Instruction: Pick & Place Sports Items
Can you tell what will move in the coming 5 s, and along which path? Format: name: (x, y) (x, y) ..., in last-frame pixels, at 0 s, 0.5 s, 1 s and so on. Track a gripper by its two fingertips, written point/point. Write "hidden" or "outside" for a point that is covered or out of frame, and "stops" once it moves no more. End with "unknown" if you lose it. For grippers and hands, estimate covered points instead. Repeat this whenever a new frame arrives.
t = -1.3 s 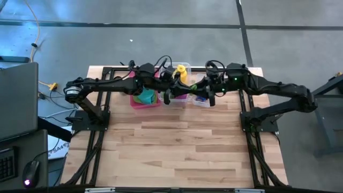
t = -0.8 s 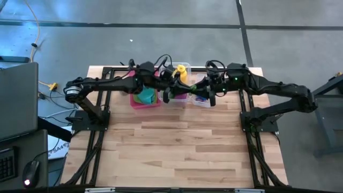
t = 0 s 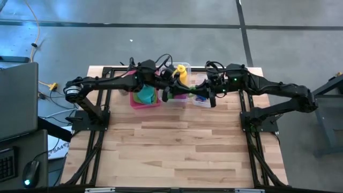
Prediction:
light green band: (192, 92) (192, 93) (191, 95) (193, 100) (203, 93) (210, 87) (209, 86) hidden hidden (211, 86) (211, 86)
robot's left gripper: (191, 91)/(191, 92) (190, 91)/(190, 93) (190, 91)/(187, 95) (188, 85)/(186, 89) (186, 78)/(187, 82) (179, 77)/(182, 82) (179, 80)/(181, 85) (179, 82)/(182, 87) (180, 84)/(182, 89) (171, 82)/(173, 87) (169, 91)/(170, 97)
robot's right gripper: (191, 91)/(191, 91) (191, 92)/(191, 92) (192, 94)/(192, 94) (193, 100)/(193, 100) (202, 97)/(202, 96) (210, 86)/(211, 86) (208, 84)/(208, 84) (205, 85)/(206, 84) (202, 87)/(204, 85) (200, 80)/(202, 77) (212, 83)/(212, 79)

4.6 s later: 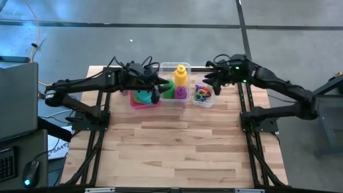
robot's left gripper: (169, 83)/(171, 88) (169, 93)/(169, 99) (153, 95)/(153, 101) (144, 101)/(144, 107) (143, 109)/(142, 115) (138, 111)/(138, 117) (137, 110)/(137, 116) (137, 110)/(137, 116) (137, 110)/(137, 116) (137, 110)/(137, 116) (137, 114)/(136, 120)
robot's right gripper: (202, 80)/(204, 77) (214, 84)/(215, 80) (227, 86)/(227, 82) (224, 97)/(223, 92) (218, 106)/(218, 102) (216, 107)/(216, 103) stops

